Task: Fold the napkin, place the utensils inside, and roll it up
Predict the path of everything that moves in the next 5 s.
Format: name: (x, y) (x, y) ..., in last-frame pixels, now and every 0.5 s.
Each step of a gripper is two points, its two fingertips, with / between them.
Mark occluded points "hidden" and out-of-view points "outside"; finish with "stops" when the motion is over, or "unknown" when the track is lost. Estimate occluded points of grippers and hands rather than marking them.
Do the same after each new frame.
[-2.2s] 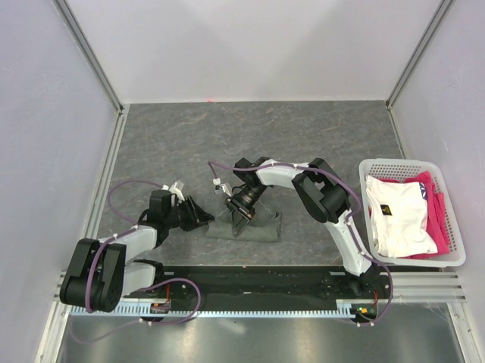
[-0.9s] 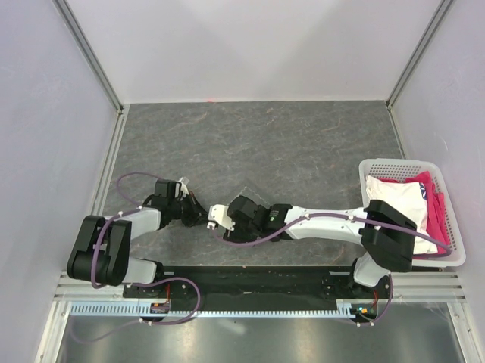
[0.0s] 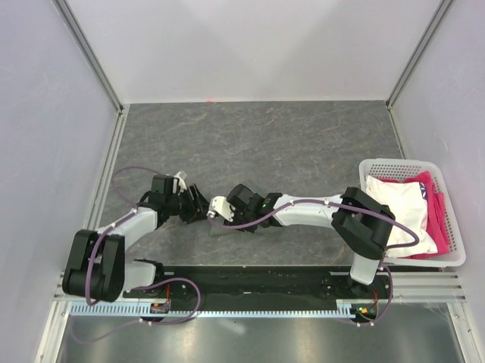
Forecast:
robot's left gripper: (206, 216)/(216, 210) (201, 212)/(211, 207) (202, 212)/(212, 207) (205, 213)/(212, 210) (211, 213)/(211, 213) (212, 211)/(212, 211) (213, 210)/(213, 210) (213, 209)/(213, 209) (214, 209)/(214, 209) (202, 198)/(213, 192) (204, 204)/(212, 200)
robot's right gripper: (242, 229)/(243, 222) (237, 229)/(239, 225) (237, 227)/(238, 226) (236, 227)/(238, 227) (235, 226)/(239, 227) (235, 220)/(242, 218) (239, 208)/(248, 198) (235, 228)/(241, 210) (241, 227)/(244, 218) (241, 227)/(242, 224) (238, 228)/(240, 227)

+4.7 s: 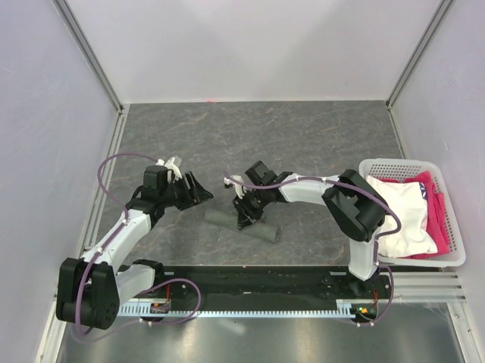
grey-green cloth napkin: (242, 225) (242, 225) (242, 225) (246, 219) (246, 216) (247, 213) (247, 213) (247, 213) (248, 213) (248, 216) (248, 217)
robot's left gripper: (201, 200)/(212, 195) (207, 206)/(214, 204) (213, 208)/(213, 208) (215, 208)/(215, 208) stops
robot's right gripper: (239, 229)/(241, 226) (238, 229)/(240, 227) (238, 229)/(241, 227) (239, 223)/(246, 217) (241, 206)/(250, 193) (242, 223)/(248, 206) (243, 223)/(248, 206) (245, 222)/(250, 203) (252, 218)/(259, 198) (256, 226)/(263, 208) (257, 223)/(263, 213)

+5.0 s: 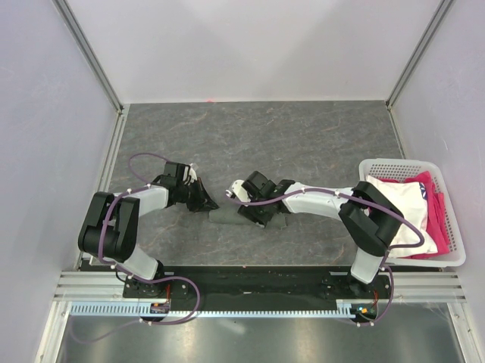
robot's left gripper: (217, 207)/(217, 207) (217, 208)/(217, 208) (217, 207)/(217, 207) (203, 203)/(217, 195) (202, 206)/(213, 201) (209, 209)/(214, 207) (214, 210)/(214, 210) (214, 207)/(214, 207) (214, 208)/(214, 208) (212, 208)/(217, 204) (207, 202)/(217, 197)
robot's right gripper: (257, 224)/(263, 212) (245, 226)/(253, 204) (243, 227)/(247, 210) (243, 226)/(245, 218) (240, 228)/(243, 225) (240, 227)/(242, 227) (237, 223)/(245, 221) (240, 222)/(249, 201) (244, 232)/(251, 209) (245, 226)/(248, 216) (242, 230)/(245, 225)

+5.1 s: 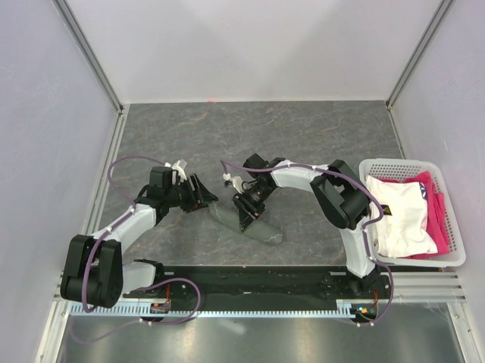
grey-green cloth napkin: (246, 224) (247, 225) (250, 220) (253, 211) (250, 211) (249, 212) (247, 218) stops
robot's left gripper: (208, 204)/(217, 198) (211, 206)/(218, 203) (221, 205)/(221, 205) (222, 202)/(222, 202) (224, 203)/(224, 203) (223, 204)/(225, 203) (214, 202)/(222, 198) (213, 209)/(220, 206) (218, 209)/(218, 209) stops
robot's right gripper: (242, 231)/(245, 228) (242, 230)/(244, 229) (240, 226)/(245, 228) (245, 211)/(257, 197) (247, 224)/(254, 203) (251, 222)/(254, 213) (243, 226)/(245, 223) (240, 229)/(242, 229) (238, 226)/(245, 221) (237, 232)/(245, 211) (247, 229)/(251, 217)

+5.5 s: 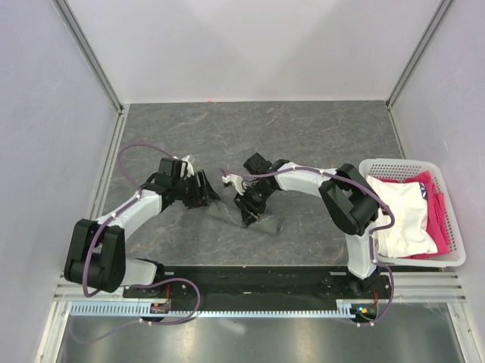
grey-green cloth napkin: (245, 219) (242, 228) (241, 232) (240, 234) (240, 234) (240, 234) (229, 227) (201, 210) (181, 196) stops
robot's left gripper: (208, 203)/(219, 198) (206, 206)/(218, 201) (206, 195)/(218, 192) (219, 196)/(232, 195) (224, 194)/(236, 191) (204, 177)/(214, 171) (197, 178)/(207, 171) (187, 173)/(198, 166) (180, 173)/(192, 165) (177, 166)/(190, 162) (174, 160)/(189, 161)
robot's right gripper: (244, 227)/(247, 221) (243, 236)/(245, 234) (241, 228)/(249, 222) (257, 201)/(274, 191) (275, 232)/(292, 237) (264, 243)/(279, 247) (258, 237)/(268, 239) (230, 211)/(239, 212) (203, 189)/(215, 189) (231, 172)/(250, 167) (293, 177)/(316, 177)

